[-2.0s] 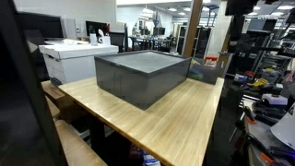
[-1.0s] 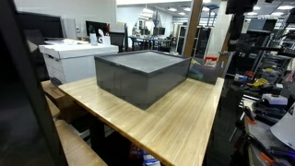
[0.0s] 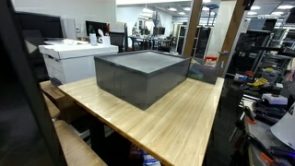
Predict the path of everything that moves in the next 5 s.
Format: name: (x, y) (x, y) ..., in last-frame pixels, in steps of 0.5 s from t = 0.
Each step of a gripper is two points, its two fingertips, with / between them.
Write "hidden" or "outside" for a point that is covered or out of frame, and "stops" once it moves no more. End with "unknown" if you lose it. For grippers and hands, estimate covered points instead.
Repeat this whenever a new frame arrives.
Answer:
gripper: (247, 11)/(245, 7) (237, 1)/outside (227, 2)/outside (226, 2)/outside (220, 1)/outside (212, 0)/outside (206, 6)/(197, 4) (203, 10)/(194, 9) (202, 11)/(193, 10) (193, 19)/(184, 18) (190, 25)/(181, 24)

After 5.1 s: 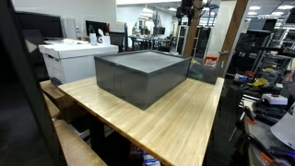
gripper: (189, 26)/(180, 26) (186, 31)/(177, 31) (185, 34)/(176, 34) (178, 40)/(170, 41) (168, 50)/(159, 50) (164, 56)/(156, 54) (170, 52)/(161, 50) (175, 48)/(167, 45) (180, 47)/(171, 44) (181, 47)/(172, 45) (178, 48)/(169, 45)

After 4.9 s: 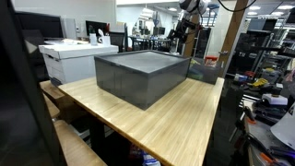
gripper: (179, 48)/(170, 45) (175, 50)/(167, 48) (175, 54)/(166, 51) (177, 53)/(169, 50) (180, 50)/(171, 47) (179, 51)/(170, 48) (179, 53)/(170, 50) (179, 55)/(170, 52) stops

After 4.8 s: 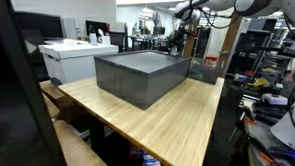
can with red and white label: (174, 59) (175, 57) (177, 54) (179, 51) (180, 55) stops
gripper: (177, 56)/(170, 54) (178, 55)/(171, 53) (179, 53)/(172, 50) (182, 49)/(175, 46) (185, 44)/(178, 41) (185, 38)/(178, 35) (186, 39)/(176, 36) (184, 45)/(175, 42) (182, 48)/(173, 46) (180, 52)/(171, 50) (180, 52)/(171, 50)

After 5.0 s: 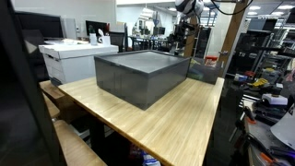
can with red and white label: (178, 56) (178, 56) (178, 56) (178, 56) (179, 56) (183, 57) (186, 59) (188, 59) (189, 59) (192, 60) (197, 61)
gripper: (180, 52)/(171, 50) (180, 52)/(170, 50) (179, 53)/(170, 52) (178, 56)/(169, 55) (180, 57)/(170, 56) (184, 58)/(174, 57) (190, 56)/(180, 56) (192, 56)/(182, 56) (191, 56)/(183, 56) (193, 57)/(185, 57) (200, 58)/(192, 59)

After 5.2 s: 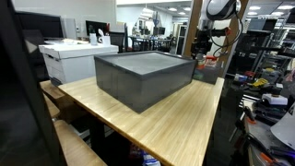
can with red and white label: (200, 61) (206, 60) (211, 57) (214, 45) (216, 31) (214, 19) (204, 17) (195, 22) (189, 25) (181, 35) (174, 49)
gripper: (203, 58)/(194, 59) (209, 57)/(200, 57) (215, 53)/(206, 53) (220, 43)/(209, 43) (222, 28)/(211, 28) (220, 12)/(208, 13) (207, 10)/(196, 13) (199, 18)/(189, 22) (191, 21)/(185, 25) (183, 24)/(178, 29) (177, 28)/(173, 32)

